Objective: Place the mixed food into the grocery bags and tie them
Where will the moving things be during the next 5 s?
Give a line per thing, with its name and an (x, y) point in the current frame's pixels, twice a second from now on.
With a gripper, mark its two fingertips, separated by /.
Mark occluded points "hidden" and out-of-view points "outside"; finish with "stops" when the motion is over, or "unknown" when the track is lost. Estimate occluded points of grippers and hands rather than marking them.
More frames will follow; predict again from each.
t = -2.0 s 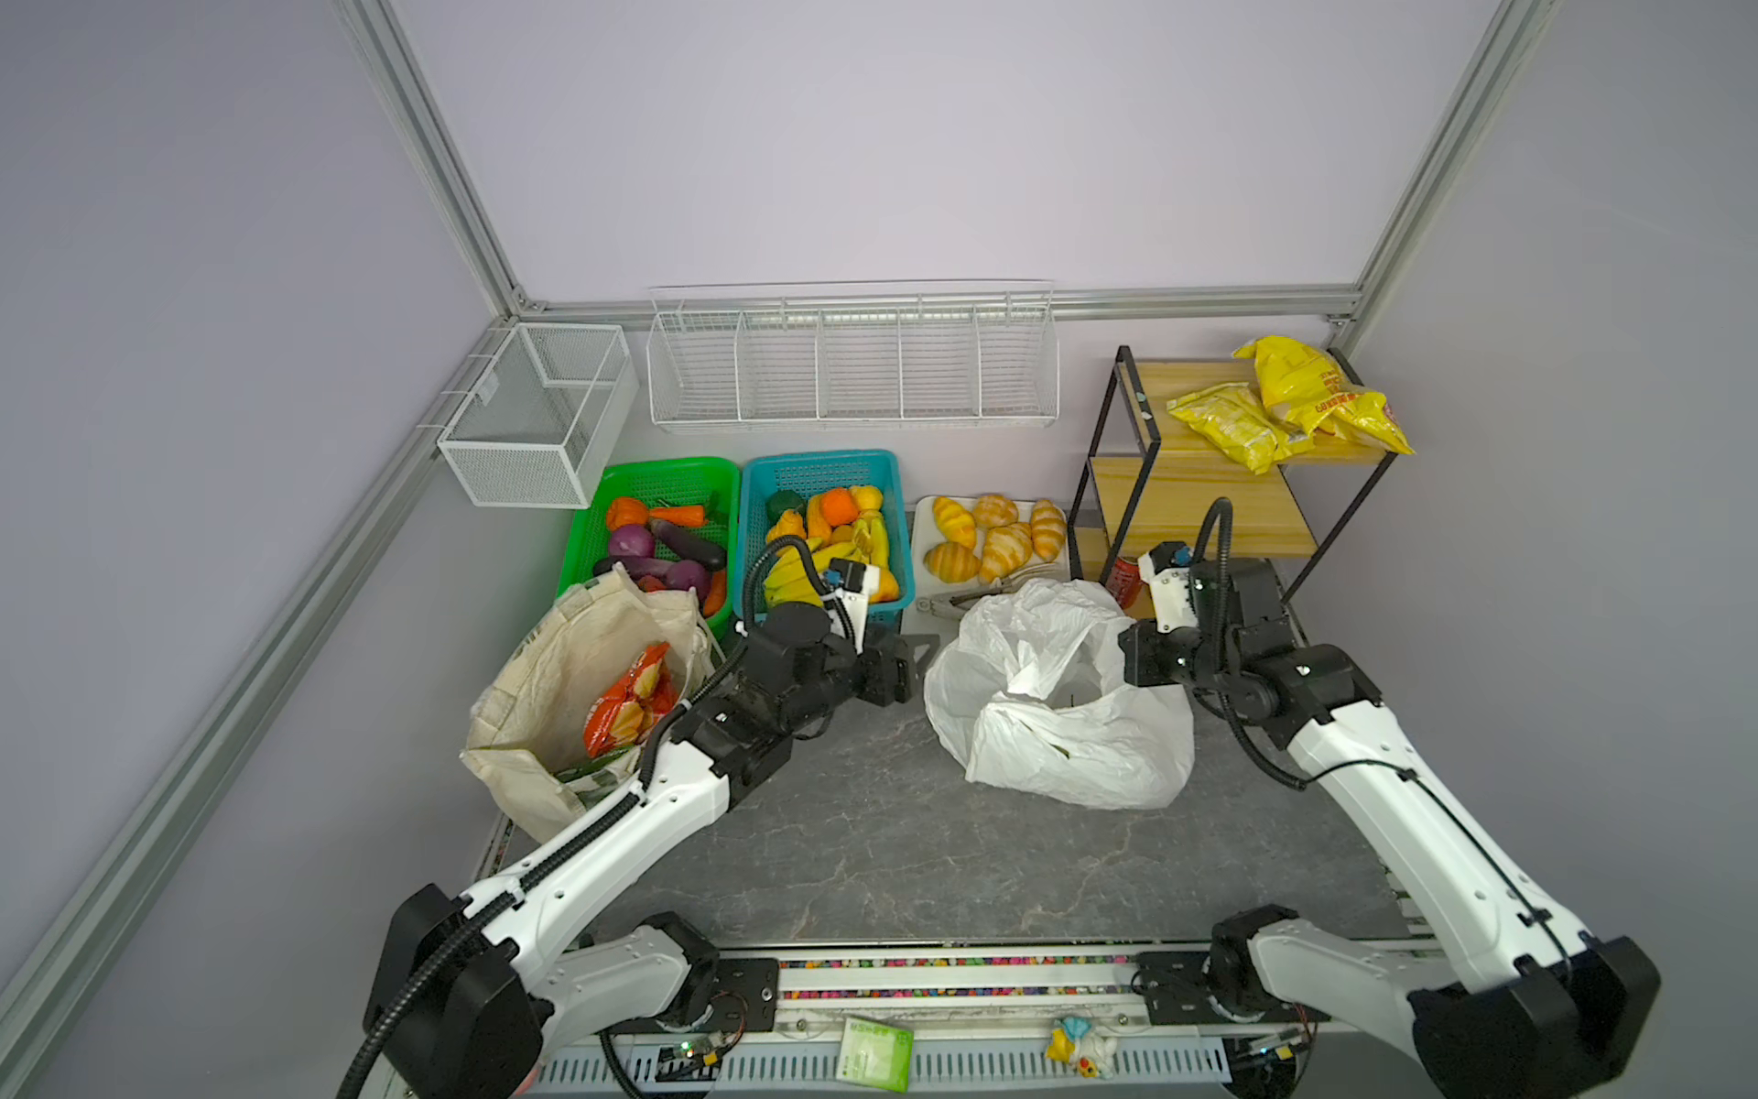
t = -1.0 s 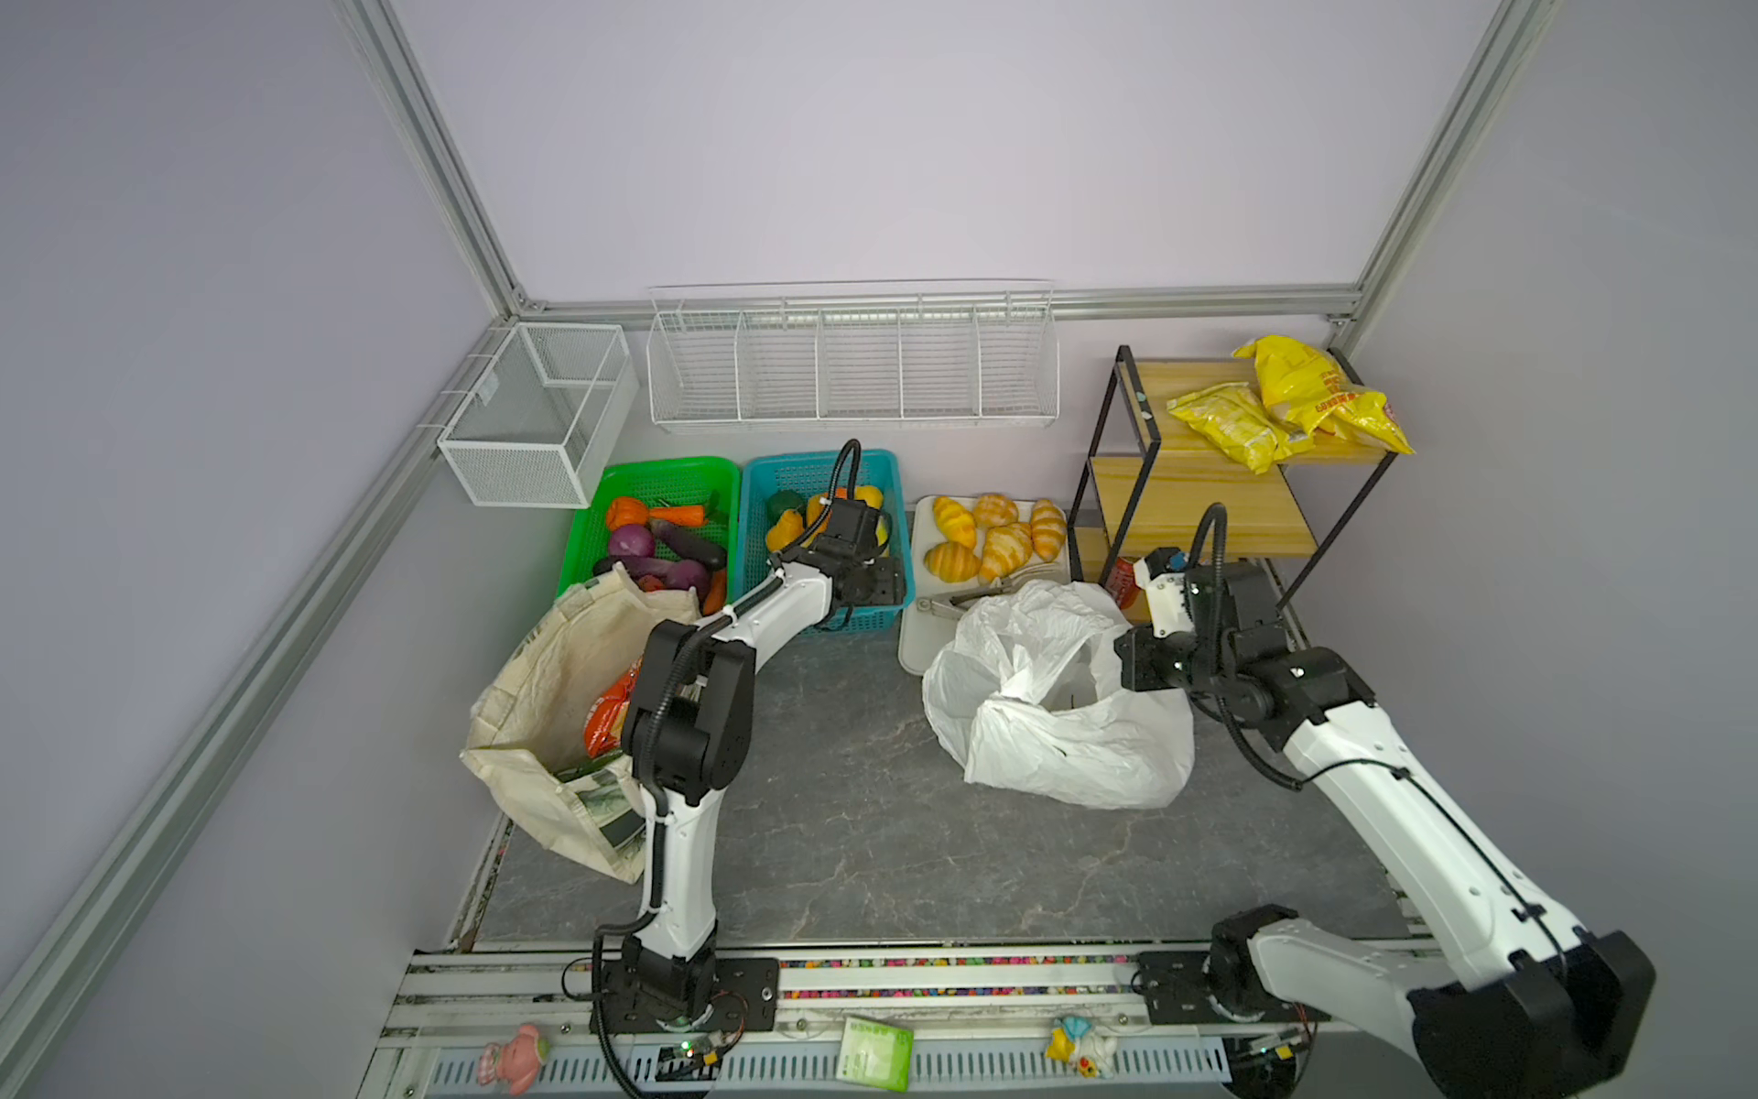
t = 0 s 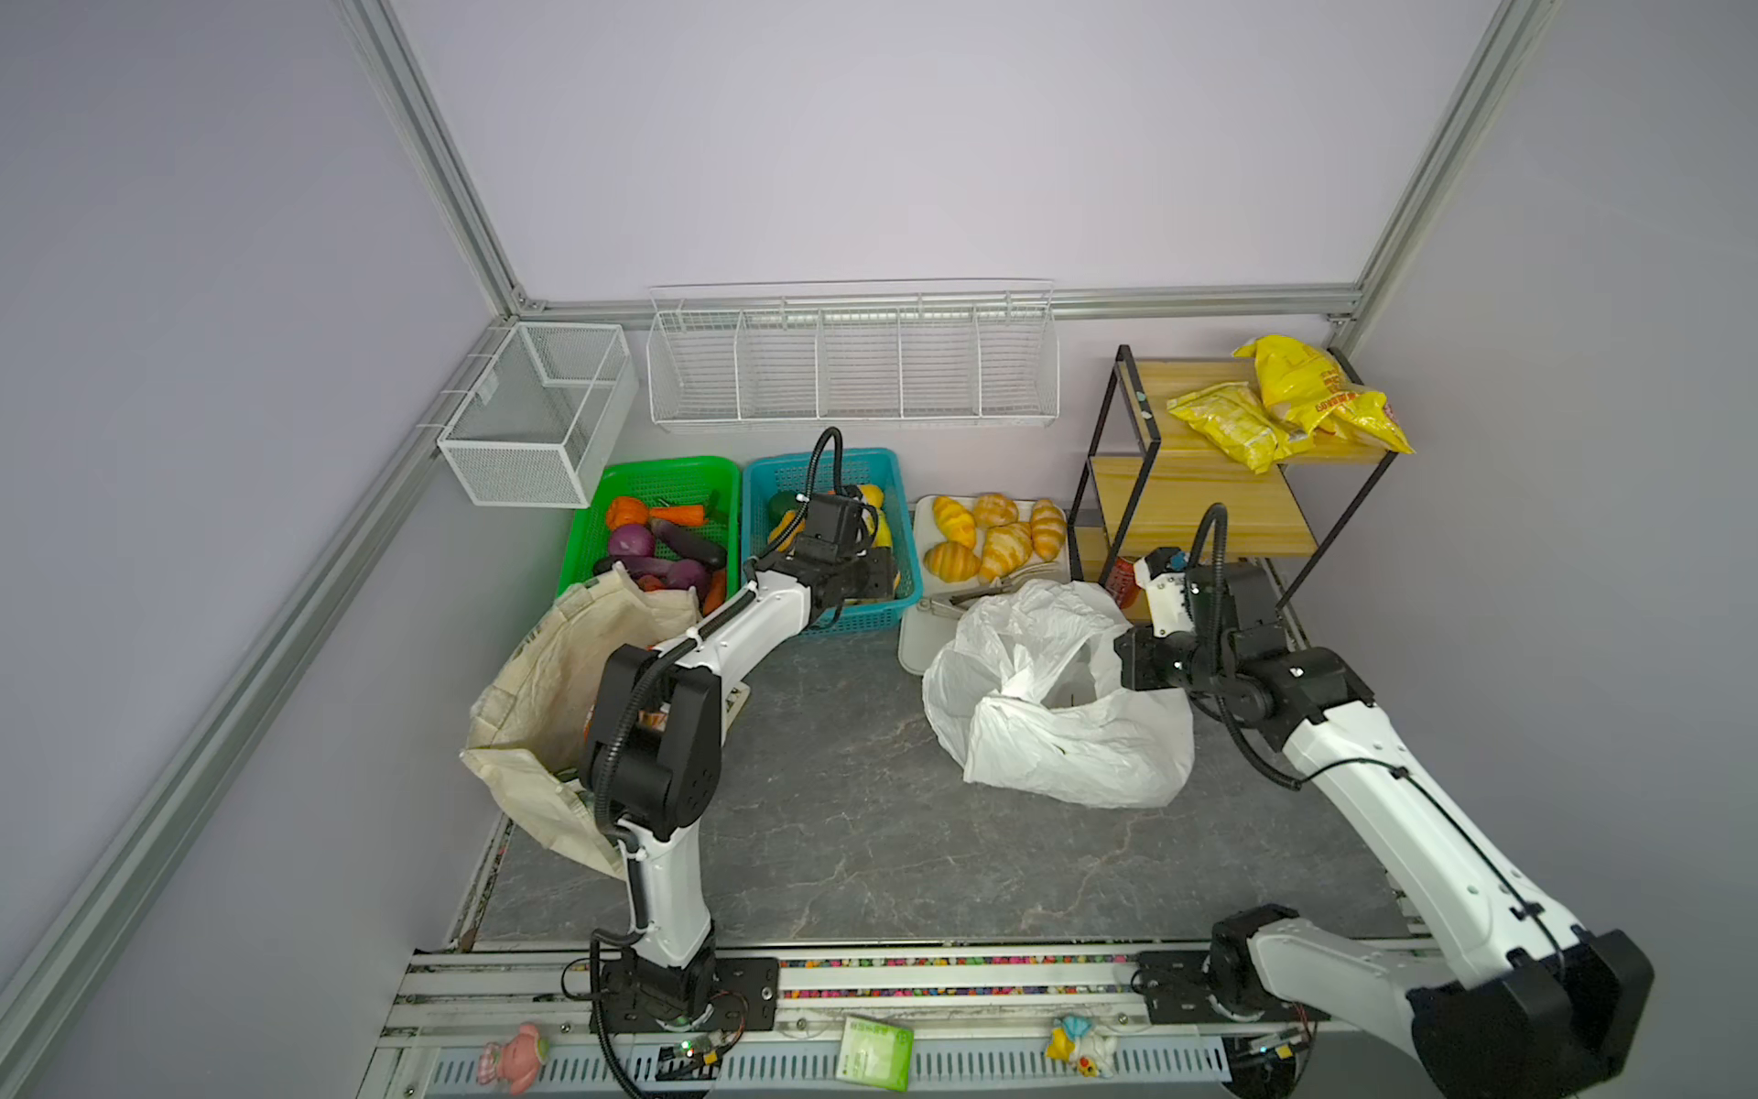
yellow-orange mango: hidden (934, 681) (982, 685) hidden hidden hidden hidden hidden hidden hidden hidden
left gripper: (876, 560)/(898, 580) (921, 637)/(934, 657) (988, 677)/(992, 698) (1021, 687)/(1024, 712) (994, 676)/(997, 692) (881, 587)/(888, 610) (824, 533)/(852, 549) (788, 522)/(824, 533) stops

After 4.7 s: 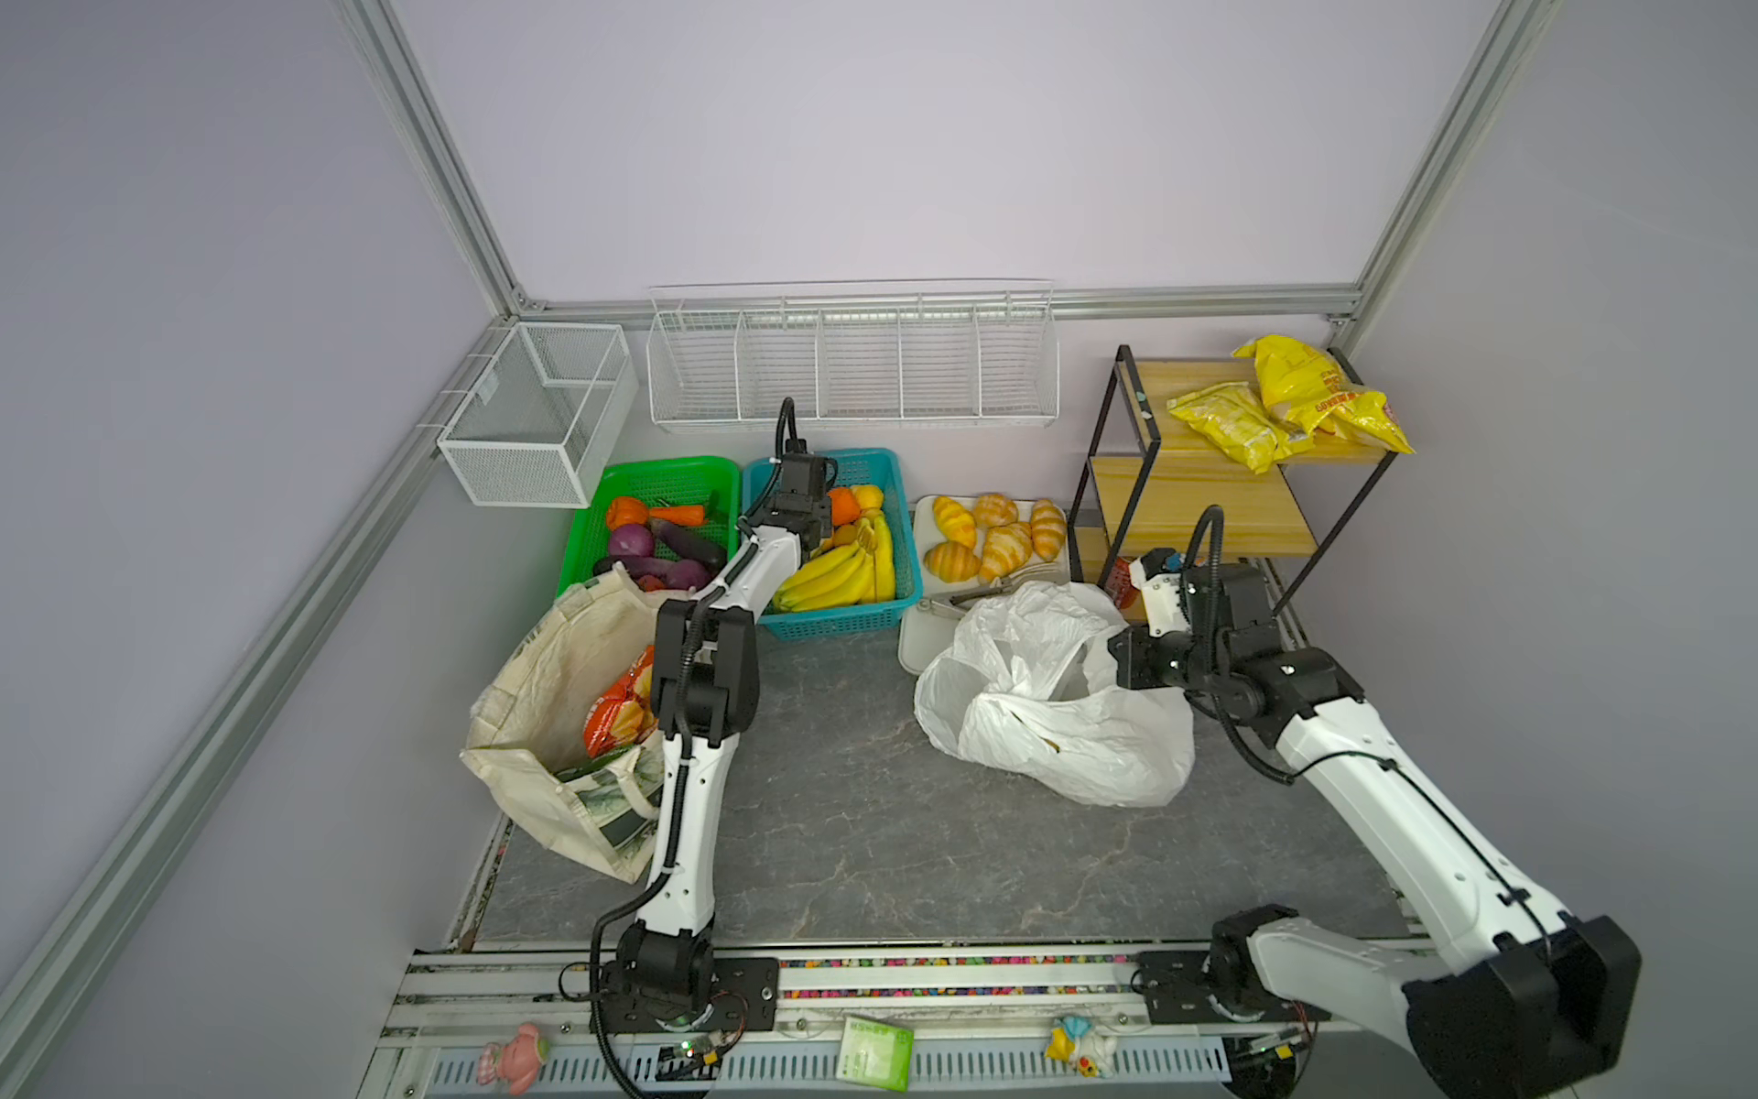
left gripper: (786, 514)/(821, 525) (783, 519)/(819, 530) (780, 517)/(816, 525) (783, 520)/(819, 528) (786, 524)/(821, 532) (793, 523)/(826, 531) (809, 526)/(837, 538) (853, 589)/(864, 614) (966, 669)/(956, 707) (1012, 675)/(1005, 708) (1033, 673)/(1020, 692)

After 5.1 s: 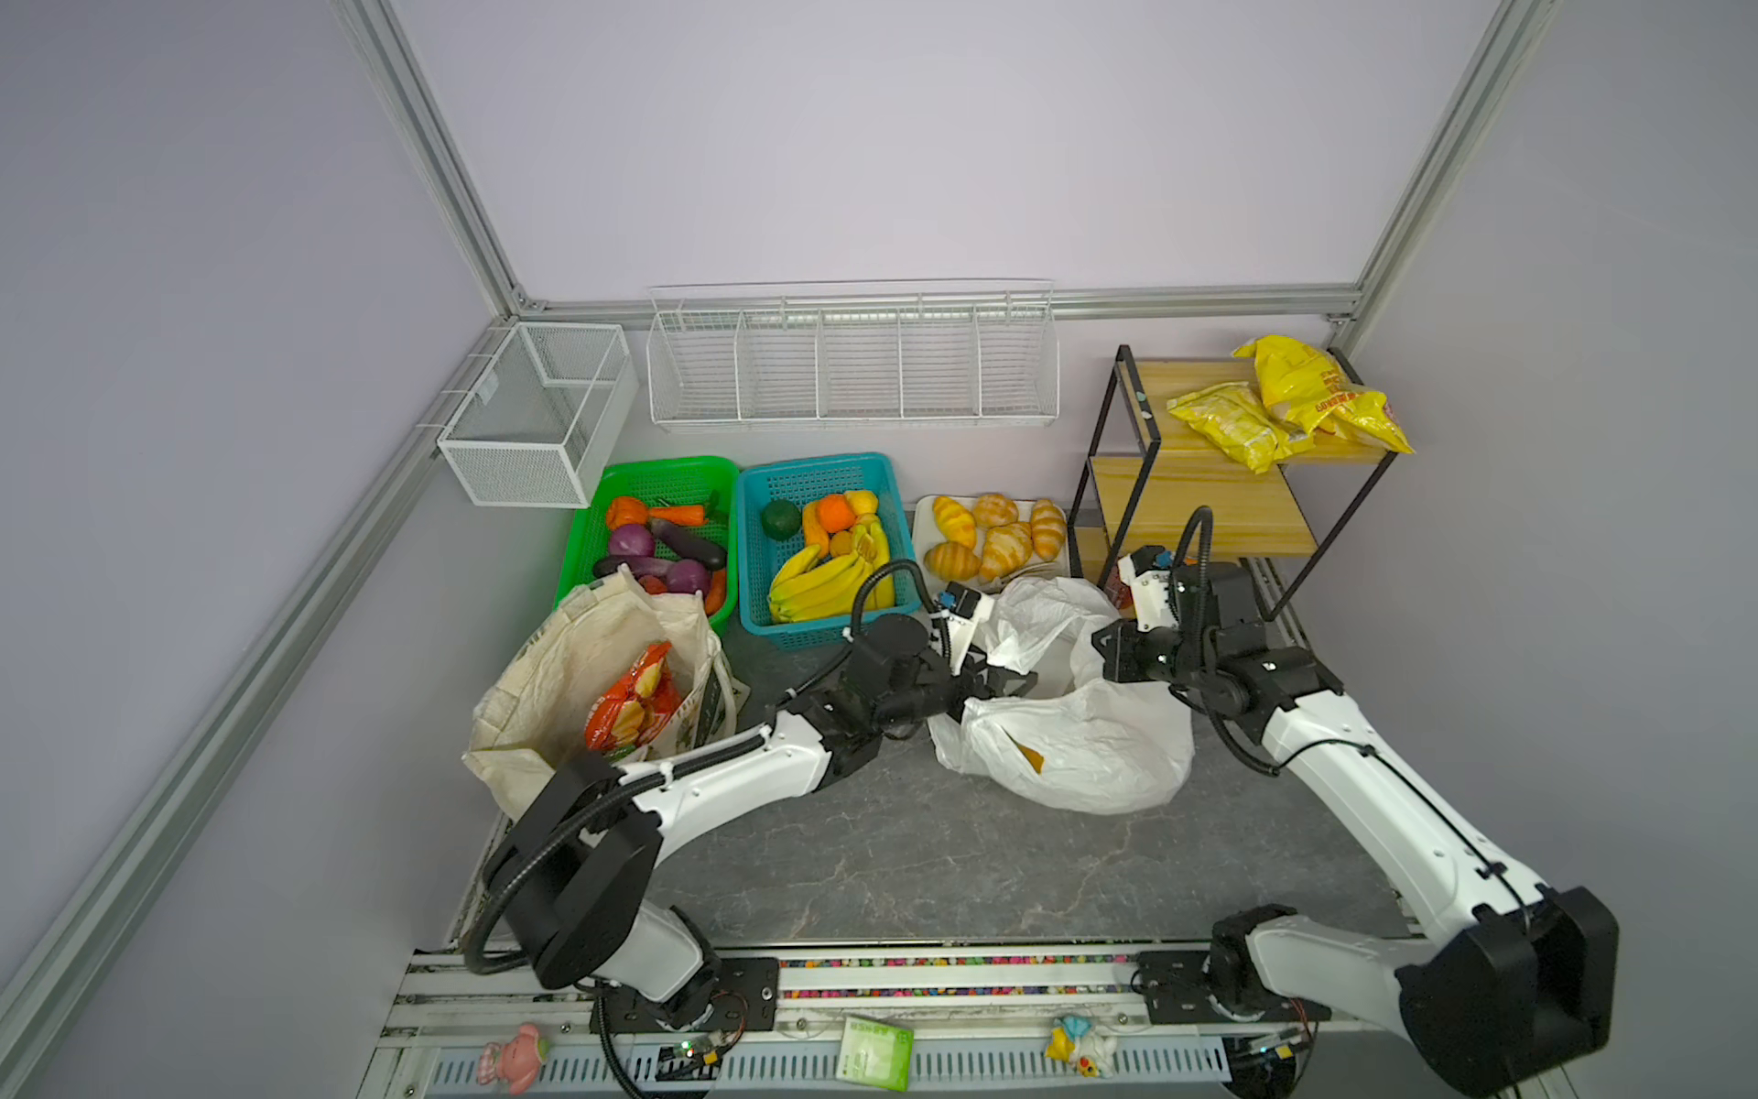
left gripper: (1036, 673)/(1022, 690) (939, 610)/(938, 630) (886, 570)/(894, 595) (881, 571)/(897, 595) (863, 562)/(877, 586) (837, 543)/(845, 565) (835, 521)/(850, 548) (836, 504)/(855, 535) (837, 498)/(856, 530) (835, 505)/(853, 537) (835, 518)/(849, 554)

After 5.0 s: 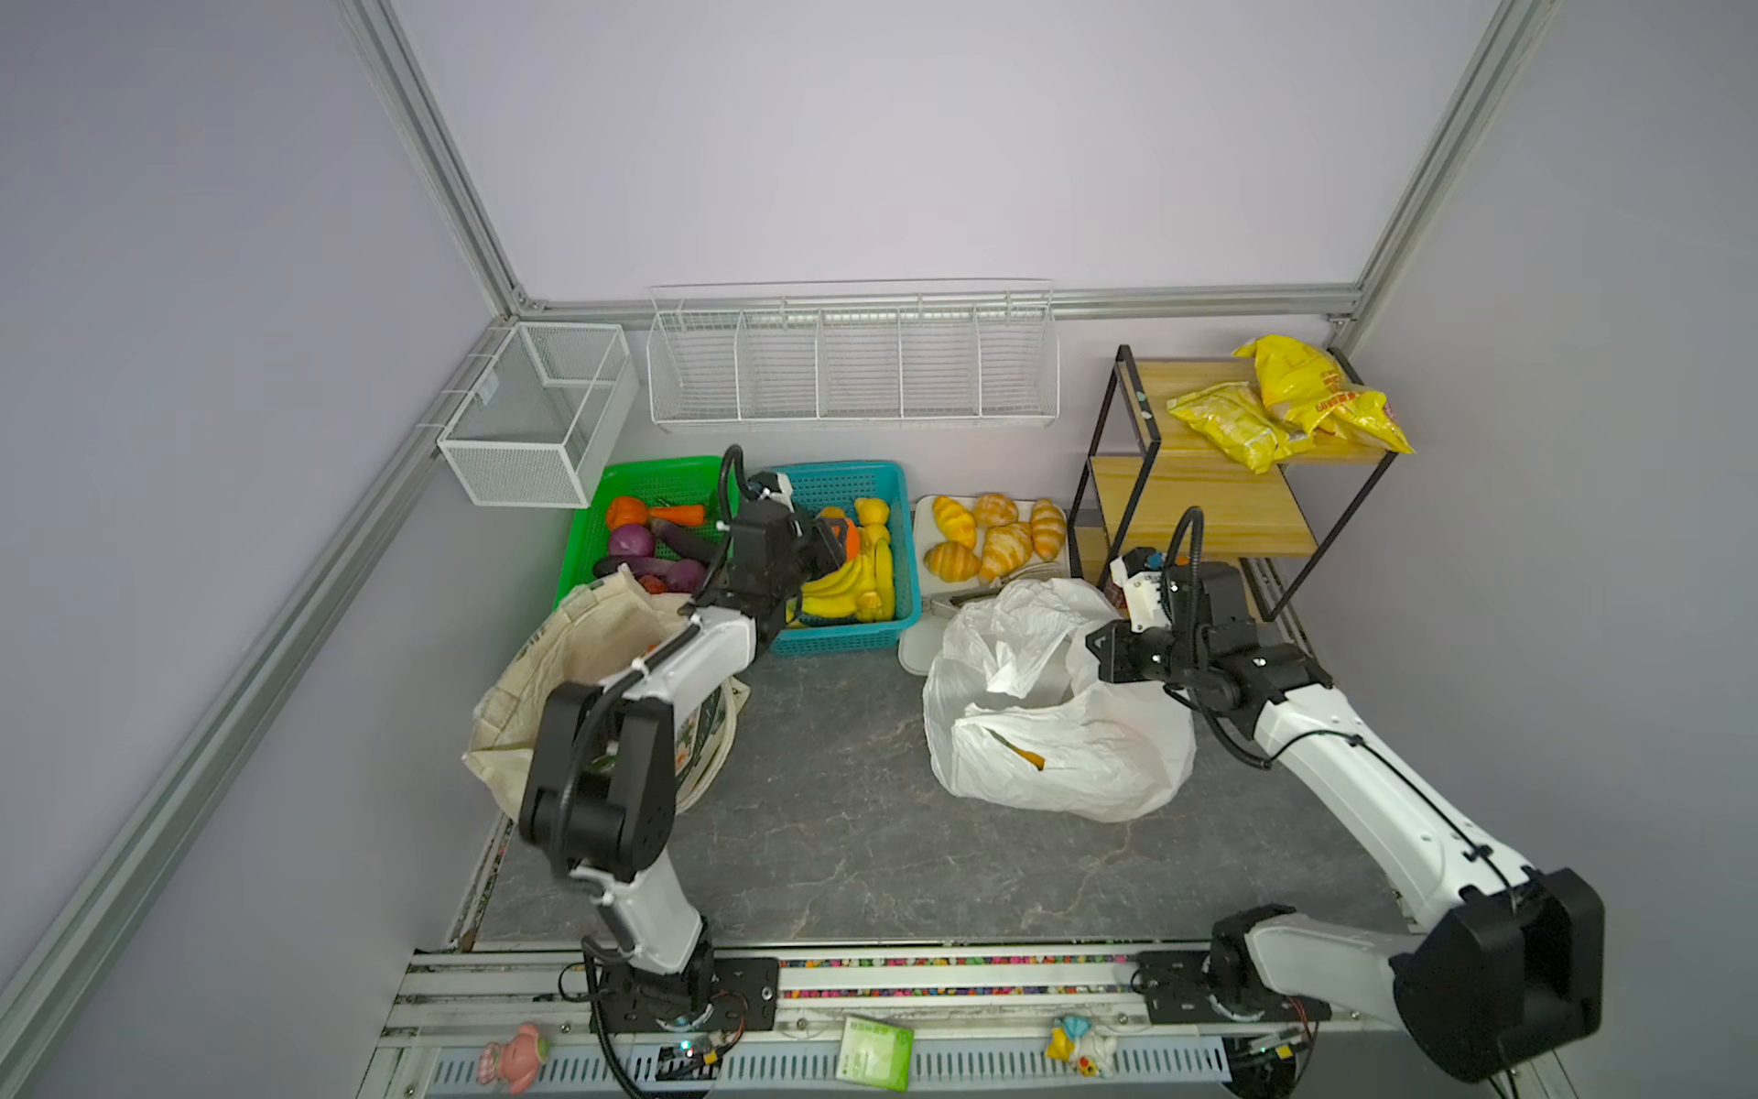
white plastic bag: (1058, 703) (1058, 703) (1063, 702) (1066, 701) (1066, 702) (1065, 703) (1063, 703) (1029, 701) (992, 699) stops
round orange: (840, 539) (943, 678) (989, 701) hidden (1001, 714) (1005, 717) (1010, 715) (983, 701) (956, 687) stops
left gripper: (835, 519)/(849, 555) (949, 663)/(950, 688) (1004, 692)/(1000, 718) (1000, 687)/(993, 709) (987, 686)/(976, 709) (1001, 691)/(980, 724) (1030, 674)/(1003, 707) (979, 642)/(964, 664) (919, 613)/(916, 624) (902, 614)/(899, 625) (902, 609)/(899, 620)
right gripper: (1085, 637)/(1088, 646) (1086, 637)/(1089, 645) (1089, 635)/(1092, 643) (1090, 635)/(1093, 643) (1089, 635)/(1092, 643) (1087, 636)/(1089, 644) (1081, 639)/(1084, 647) (1025, 613)/(1027, 621) (967, 609)/(966, 630) (945, 724)/(929, 787) (893, 792)/(881, 822)

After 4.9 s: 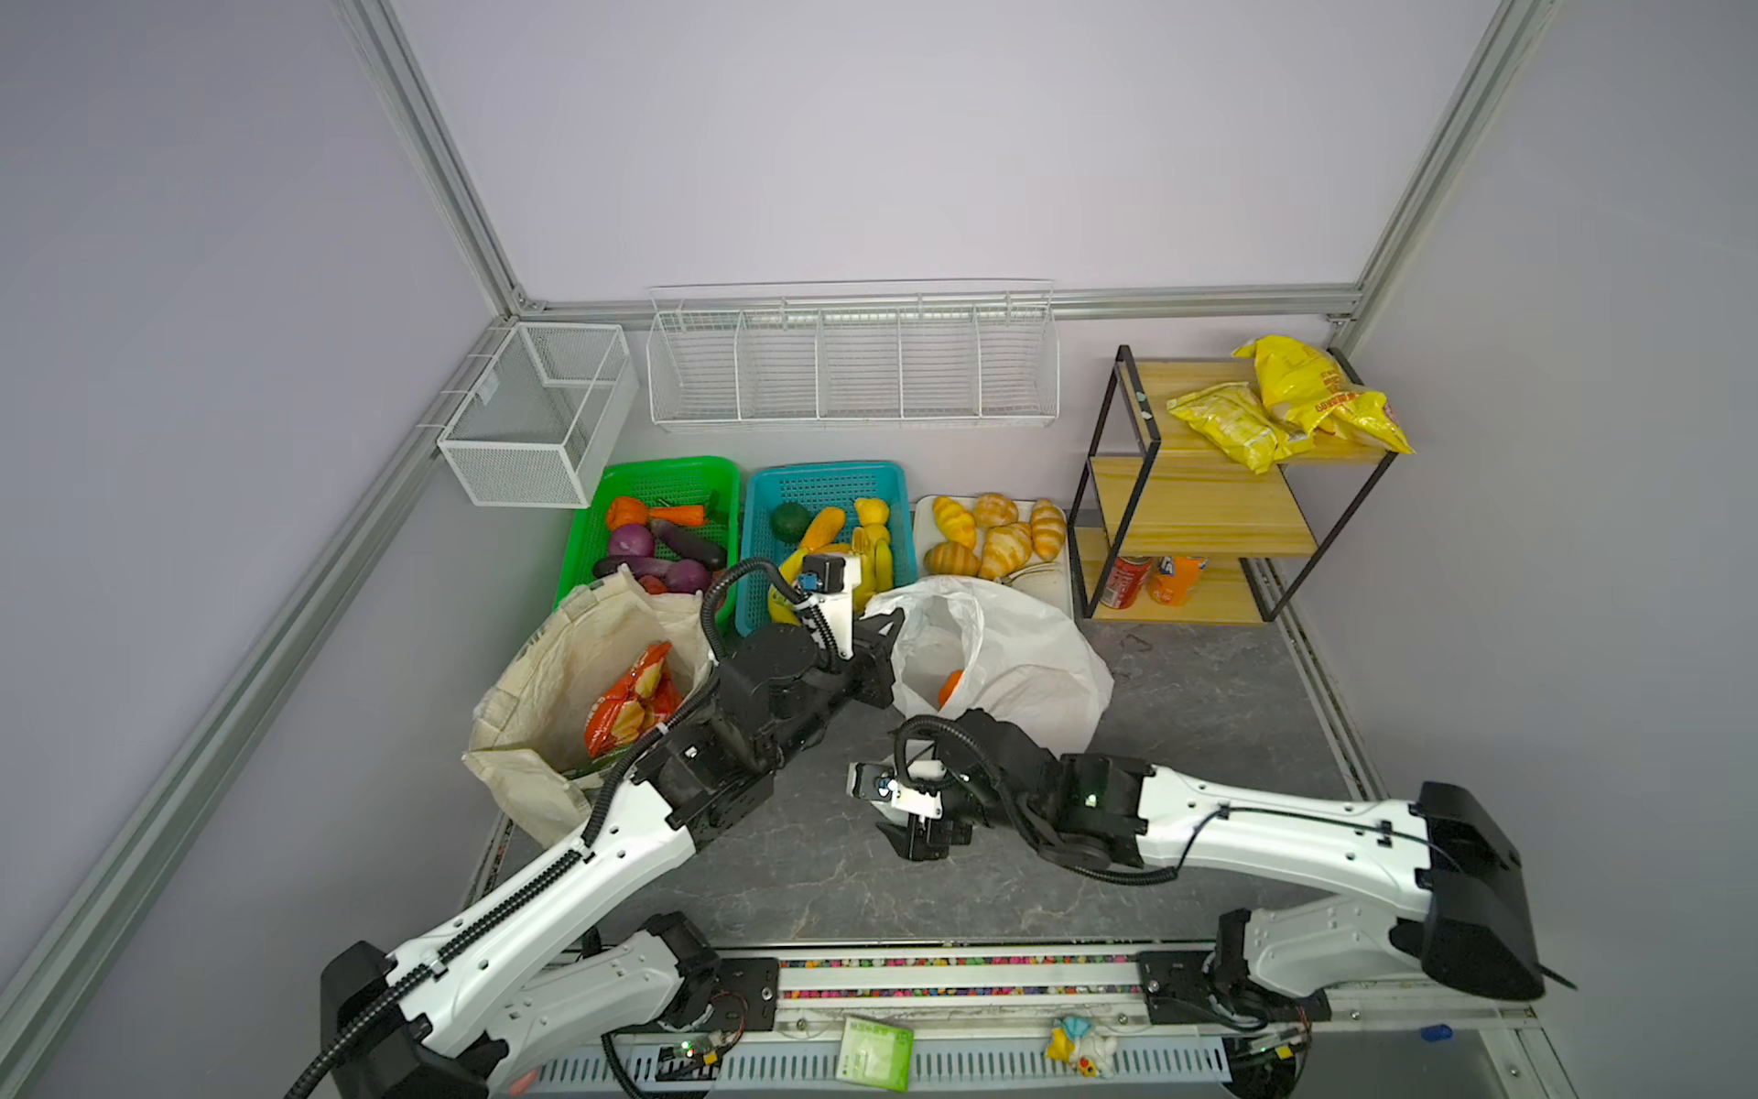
left gripper: (904, 610)/(901, 621) (892, 604)/(890, 615) (845, 593)/(848, 602) (872, 594)/(875, 602) (889, 591)/(893, 600) (875, 548)/(893, 579) (879, 511)/(910, 565) (899, 528)/(911, 557) (901, 539)/(904, 550) (895, 532)/(899, 543) (889, 526)/(894, 537)
right gripper: (890, 794)/(876, 827) (917, 772)/(912, 793) (1062, 609)/(1065, 617) (1086, 558)/(1086, 566) (1068, 528)/(1065, 536) (1065, 528)/(1062, 536) (1062, 529)/(1059, 537) (1066, 527)/(1063, 535) (1079, 519)/(1078, 533) (1093, 510)/(1095, 541) (1107, 502)/(1112, 548)

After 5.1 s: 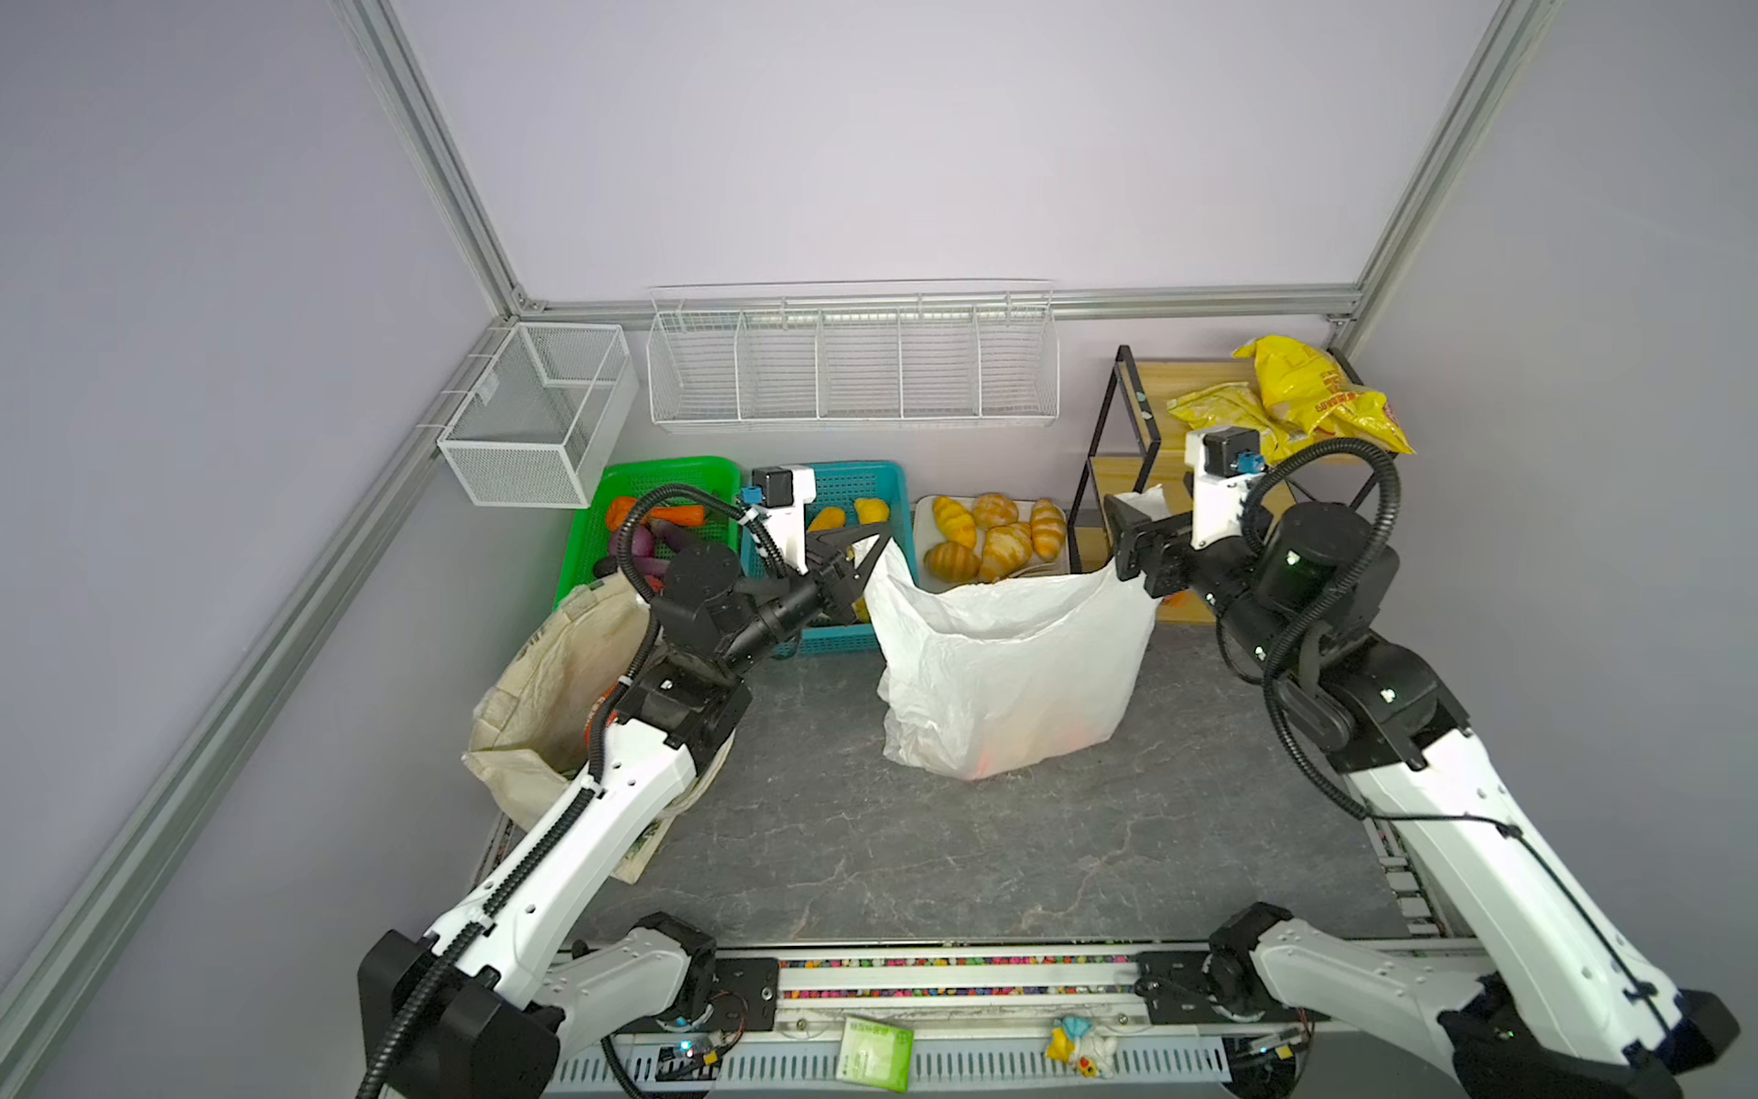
right gripper: (1110, 500)/(1115, 549) (991, 567)/(979, 597) (902, 611)/(877, 629) (920, 590)/(897, 617) (923, 604)/(905, 623) (920, 621)/(906, 630) (904, 607)/(888, 620) (901, 620)/(888, 629) stops

